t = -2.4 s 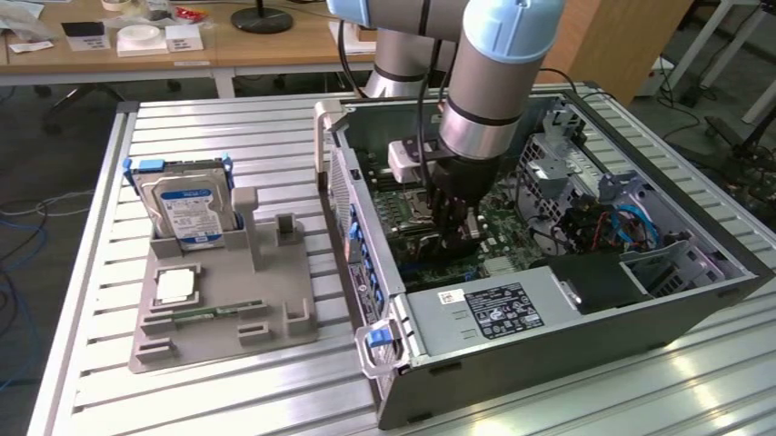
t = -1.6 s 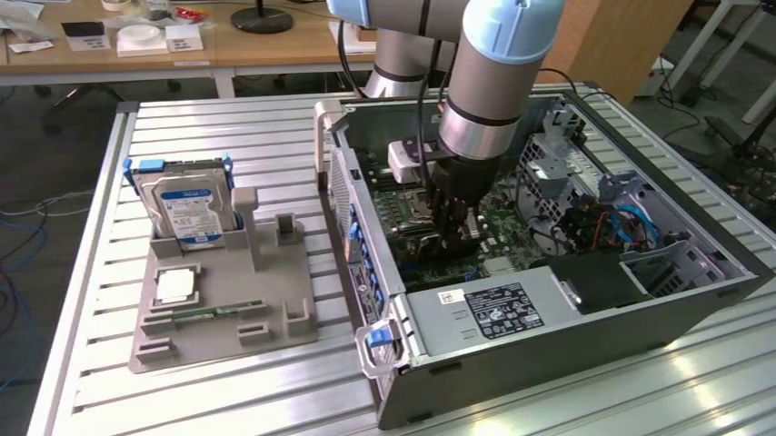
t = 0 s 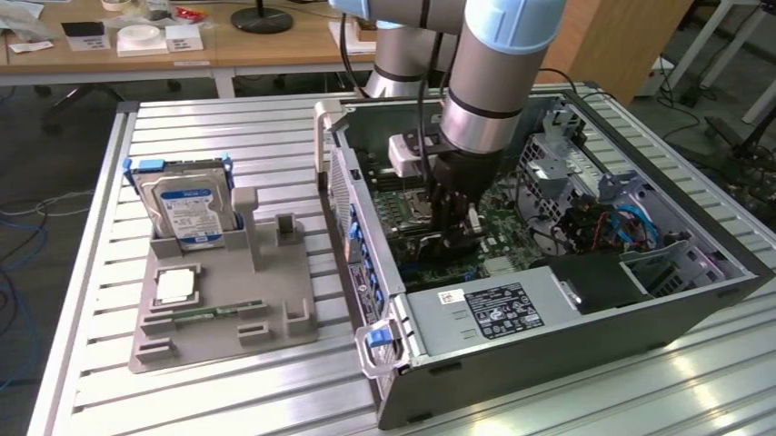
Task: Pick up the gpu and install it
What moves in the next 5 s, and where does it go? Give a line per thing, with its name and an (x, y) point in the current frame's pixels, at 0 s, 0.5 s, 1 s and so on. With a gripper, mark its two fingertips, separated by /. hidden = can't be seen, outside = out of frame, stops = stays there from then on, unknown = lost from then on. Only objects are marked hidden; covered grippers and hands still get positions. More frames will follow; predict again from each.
gripper: (435, 233)/(443, 251) (438, 226)/(446, 243) (440, 219)/(448, 236) (442, 211)/(451, 229) (444, 203)/(453, 221) (446, 196)/(456, 213) stops

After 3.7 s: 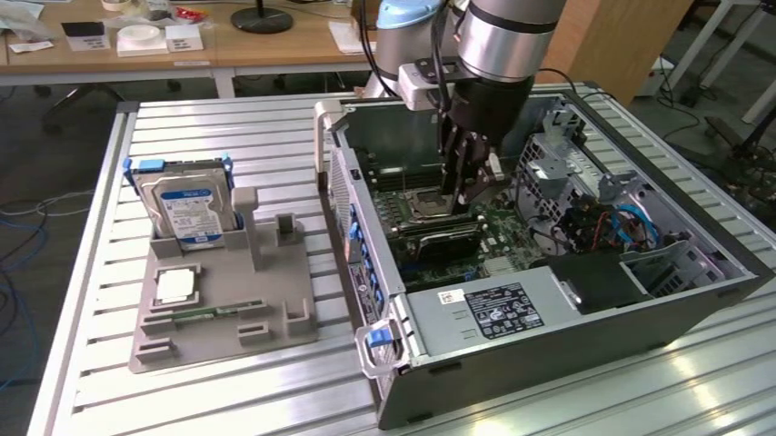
gripper: (447, 194)/(456, 212) (448, 196)/(455, 210) (449, 198)/(454, 208) (450, 201)/(453, 205) (451, 203)/(451, 203) (451, 203)/(451, 203) (451, 205)/(451, 205) (450, 205)/(450, 206) (449, 209)/(449, 210) stops

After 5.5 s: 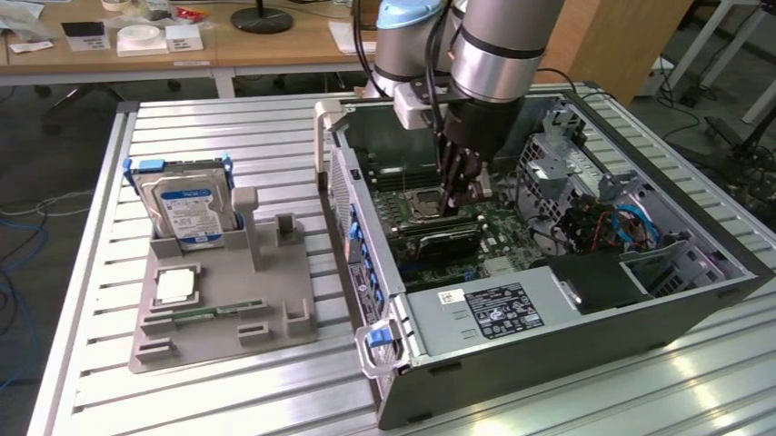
gripper: (446, 213)/(446, 213) (445, 216)/(445, 216) (443, 220)/(443, 220) (442, 223)/(442, 223) (442, 223)/(442, 223) (440, 224)/(441, 224) (436, 230)/(436, 231) stops

